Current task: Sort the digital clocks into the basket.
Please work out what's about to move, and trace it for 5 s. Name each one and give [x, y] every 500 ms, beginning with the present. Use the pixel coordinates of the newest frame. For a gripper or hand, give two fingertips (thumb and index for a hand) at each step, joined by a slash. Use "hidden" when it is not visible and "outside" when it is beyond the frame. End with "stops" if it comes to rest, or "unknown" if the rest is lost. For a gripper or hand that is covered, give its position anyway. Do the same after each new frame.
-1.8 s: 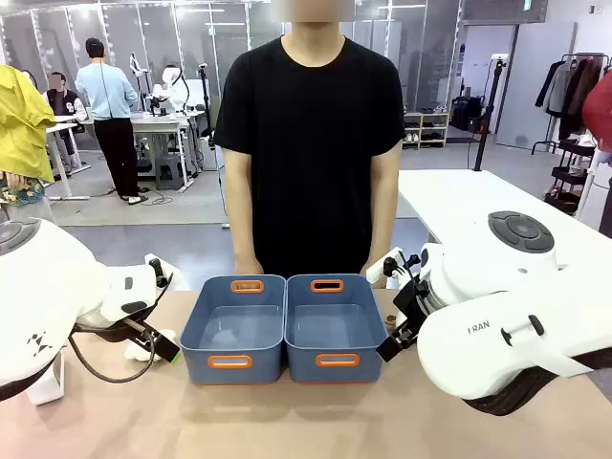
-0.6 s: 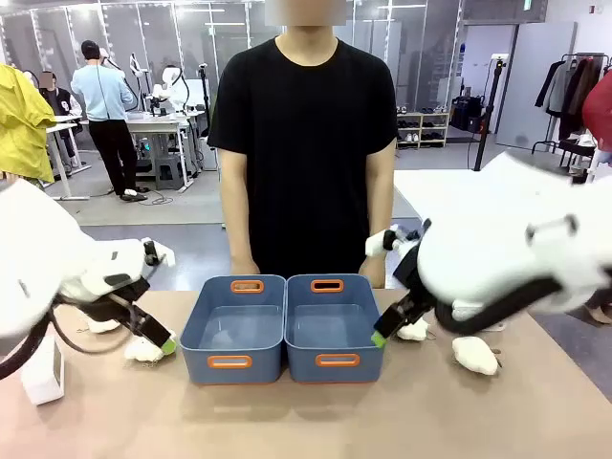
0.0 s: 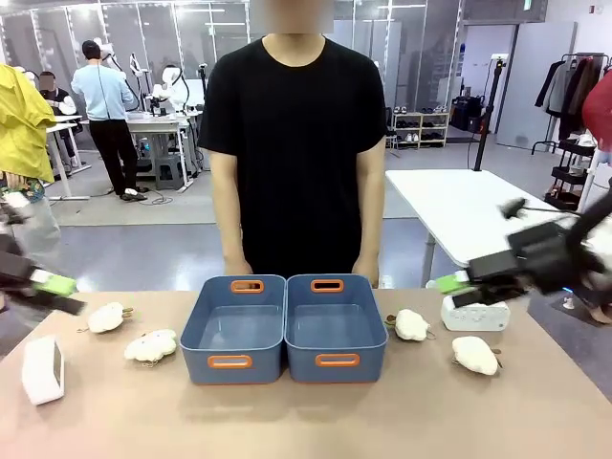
white cloud plush toy: [410, 325] [410, 325] [410, 325] [408, 321] [402, 291] [393, 249] [331, 325] [335, 336] stops
hand on the left: [249, 286]/[241, 296] [240, 287]/[232, 296] [251, 285]/[243, 295] [262, 282]/[254, 292] [273, 274]/[267, 284] [277, 279]/[269, 289] [255, 285]/[248, 295] [236, 291]/[229, 300] [239, 289]/[231, 302] [230, 290]/[220, 304] [214, 293]/[202, 308]
hand on the right: [355, 283]/[363, 295] [350, 283]/[360, 295] [378, 291]/[391, 303] [397, 298]/[414, 311] [389, 285]/[407, 303] [378, 245]/[397, 267] [316, 313]/[324, 333] [316, 300]/[327, 322] [364, 270]/[371, 283] [386, 265]/[391, 275] [389, 276]/[395, 286]
robot's left gripper: [70, 293]/[83, 310] outside outside outside outside outside outside outside [43, 330]/outside [64, 344]/[10, 365] [50, 377]/[34, 383]
robot's right gripper: [452, 305]/[440, 288] outside outside outside stops

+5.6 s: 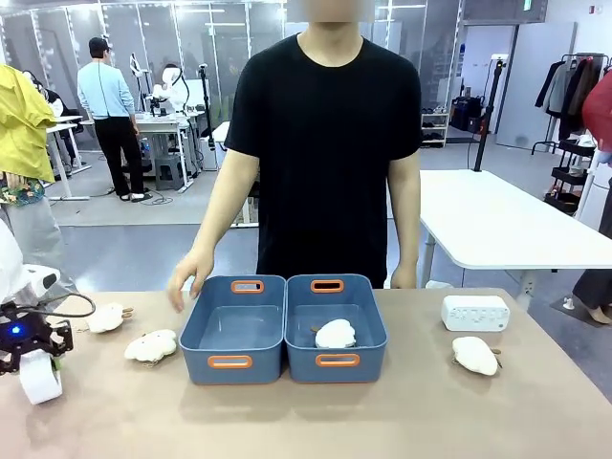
white digital clock: [40, 371] hidden hidden hidden hidden hidden hidden [109, 252] [157, 275] [207, 302] [221, 321]
white cloud plush toy: [151, 346] [136, 347] [172, 311] [313, 279] [352, 318] [360, 321] stops
hand on the left: [194, 296]/[180, 312] [164, 324]/[140, 339] [190, 300]/[163, 324] [327, 266]/[308, 296] [365, 321]/[350, 333] [338, 255]/[336, 269] [238, 280]/[232, 292] [248, 287]/[241, 298] [265, 284]/[258, 295] [273, 281]/[266, 292] [268, 276]/[259, 287]
hand on the right: [393, 290]/[400, 299] [376, 287]/[383, 297] [367, 285]/[373, 294] [371, 284]/[378, 291] [387, 284]/[393, 291] [382, 285]/[388, 291] [365, 276]/[375, 287] [363, 273]/[372, 284] [369, 279]/[377, 288] [375, 285]/[383, 292] [383, 287]/[391, 296]
robot's left gripper: [58, 370]/[28, 380] [19, 350]/outside outside outside outside outside outside [101, 250]/[89, 258] [208, 285]/[188, 287] [227, 300]/[205, 300] [245, 321]/[223, 321]

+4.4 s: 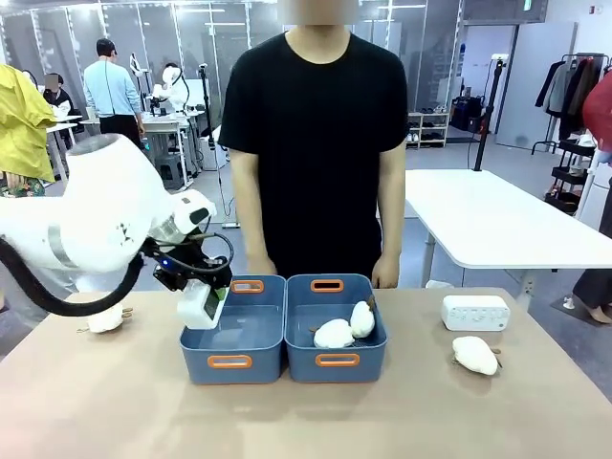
white digital clock: [205, 298] [218, 317] [223, 331] [224, 336] stops
white cloud plush toy: [475, 355] [475, 355] [475, 355] [475, 355] [475, 355] [475, 355] [447, 351] [406, 319] [368, 277] [335, 288] [322, 319]
hand on the left: [274, 282]/[267, 293] [269, 277]/[261, 288] [252, 277]/[243, 288] outside outside [230, 266]/[224, 276] [239, 272]/[230, 276] [244, 276]/[236, 286] [240, 278]/[233, 287] [232, 276]/[225, 285] [240, 278]/[232, 287]
hand on the right: [374, 284]/[382, 292] [381, 287]/[390, 295] [371, 288]/[379, 297] [355, 284]/[364, 294] [406, 286]/[421, 299] [453, 342]/[490, 357] [427, 348]/[450, 373] [391, 315]/[407, 338] [352, 272]/[368, 290] [320, 283]/[329, 302] [313, 290]/[317, 307]
robot's left gripper: [224, 296]/[202, 297] [244, 317]/[222, 318] [239, 325]/[211, 325] [250, 313]/[212, 314] [251, 309]/[212, 311] [250, 310]/[211, 312] [222, 270]/[188, 288] [85, 240]/[82, 282] outside outside outside

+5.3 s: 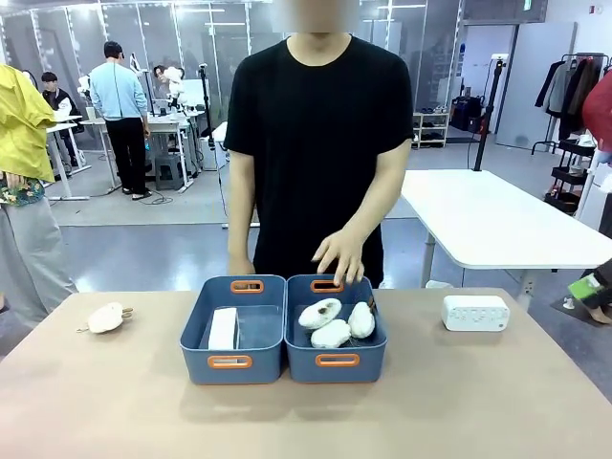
white digital clock: [475, 314] [475, 314] [475, 314] [475, 314] [475, 314] [475, 314] [476, 314] [464, 303] [434, 273] [404, 243] hidden
white cloud plush toy: [106, 317] [106, 317] [106, 317] [106, 317] [106, 317] [106, 317] [106, 317] [138, 309] [219, 289] [300, 269] [351, 326]
hand on the left: [253, 283]/[245, 293] [277, 281]/[269, 292] [255, 289]/[248, 298] [255, 289]/[247, 298] [266, 287]/[258, 296] [251, 284]/[242, 292] [169, 286]/[148, 289] [149, 282]/[118, 288] [223, 267]/[215, 290] [296, 251]/[312, 292] [363, 334]/[338, 346]
hand on the right: [314, 260]/[319, 272] [383, 271]/[387, 276] [379, 266]/[383, 274] [385, 265]/[391, 274] [393, 273]/[400, 280] [399, 286]/[407, 293] [381, 286]/[389, 296] [357, 283]/[366, 294] [359, 281]/[369, 291] [361, 278]/[371, 289] [386, 277]/[390, 284]
robot's right gripper: [593, 290]/[573, 293] [581, 297]/[570, 314] [571, 294]/[591, 320] [508, 267]/[533, 290] [478, 283]/[496, 307] [476, 292]/[487, 315] [473, 324]/[477, 331] [475, 321]/[475, 321] [437, 266]/[445, 275] [393, 251]/[403, 261] [605, 216]/outside

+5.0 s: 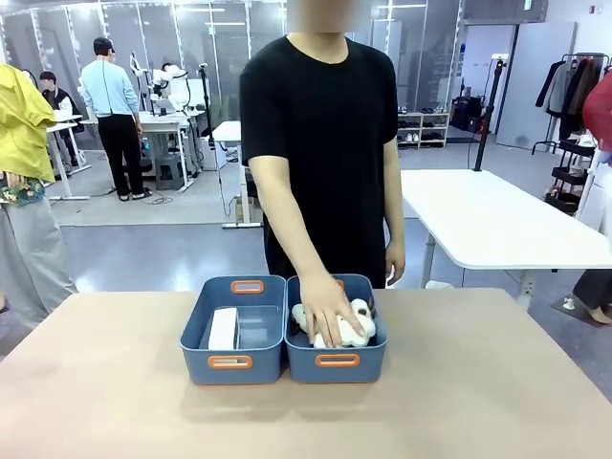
white digital clock: [225, 338] [225, 338] [225, 338] [225, 338] [225, 338] [225, 338] [225, 338] [225, 338] [225, 338] [205, 336] [204, 336]
white digital clock: hidden [608, 237] [525, 208] [390, 234] [300, 270] [269, 284] [266, 292] [259, 284] [242, 298] [245, 328] [245, 329]
hand on the left: [363, 334]/[338, 346] [353, 282]/[339, 294] [299, 277]/[290, 290] [259, 284]/[251, 295] [245, 285]/[238, 296] [267, 280]/[259, 291] [277, 278]/[269, 290] [268, 274]/[260, 286] [256, 277]/[249, 289] [248, 281]/[240, 292] [249, 282]/[242, 292]
hand on the right: [386, 277]/[390, 284] [401, 272]/[402, 279] [369, 278]/[376, 287] [371, 280]/[377, 288] [369, 280]/[376, 289] [374, 285]/[382, 294] [383, 286]/[391, 296] [374, 286]/[382, 296] [355, 284]/[363, 295] stops
robot's right gripper: [605, 216]/outside [600, 236]/outside [504, 215]/[521, 233] [389, 237]/[400, 251] [285, 275]/[288, 287] [262, 296]/[263, 308] [262, 298]/[263, 310] [257, 288]/[256, 301] [244, 288]/[237, 304] stops

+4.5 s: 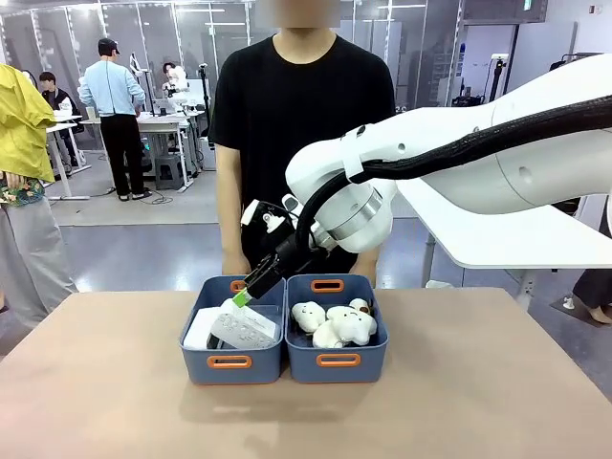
robot's right gripper: [246, 286]/[235, 302] [244, 286]/[234, 303] [244, 286]/[234, 303] [242, 275]/[230, 286] [303, 224]/[299, 205] [411, 262]/[415, 226] [549, 294]/[564, 250] outside stops

